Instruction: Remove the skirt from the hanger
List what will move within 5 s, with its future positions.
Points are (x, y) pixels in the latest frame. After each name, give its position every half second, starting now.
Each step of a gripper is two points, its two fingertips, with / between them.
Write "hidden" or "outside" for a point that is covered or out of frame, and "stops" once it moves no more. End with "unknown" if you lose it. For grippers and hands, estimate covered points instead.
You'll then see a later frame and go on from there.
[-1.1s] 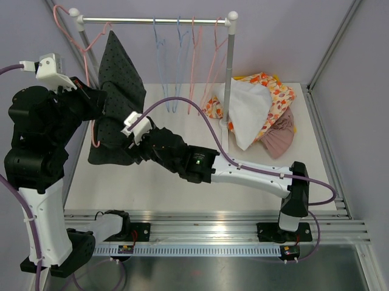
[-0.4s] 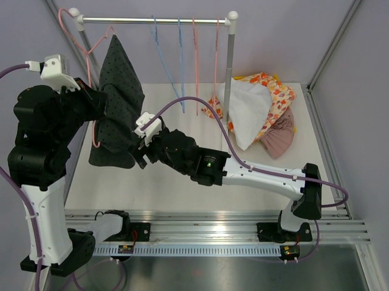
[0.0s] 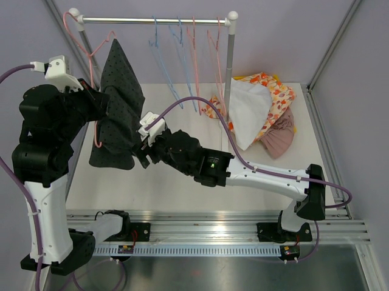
dark dotted skirt: (117, 113) (113, 112) (121, 114) (148, 157) (209, 169) (256, 139) (270, 116) (269, 113) stops
pink wire hanger: (97, 78) (95, 77) (100, 80) (96, 71) (100, 84) (104, 100) (110, 92) (118, 63) (130, 64) (134, 63) (137, 63)
robot's left gripper: (108, 95)/(108, 95) (108, 95)/(108, 95) (110, 97)/(110, 97) (107, 89)/(108, 89) (105, 100)/(106, 100) (114, 118)/(114, 118) (117, 114)/(118, 114) (124, 69)/(124, 69) (140, 75)/(140, 75) (119, 116)/(142, 111) (111, 158)/(133, 154)
robot's right gripper: (131, 148)/(147, 131) (124, 143)/(126, 139) (139, 155)/(139, 155) (184, 195)/(184, 195) (223, 143)/(223, 143) (276, 81)/(276, 81) (309, 38)/(309, 38) (257, 120)/(277, 124) (252, 130)/(271, 134) (256, 128)/(275, 131) (287, 147)/(309, 149)

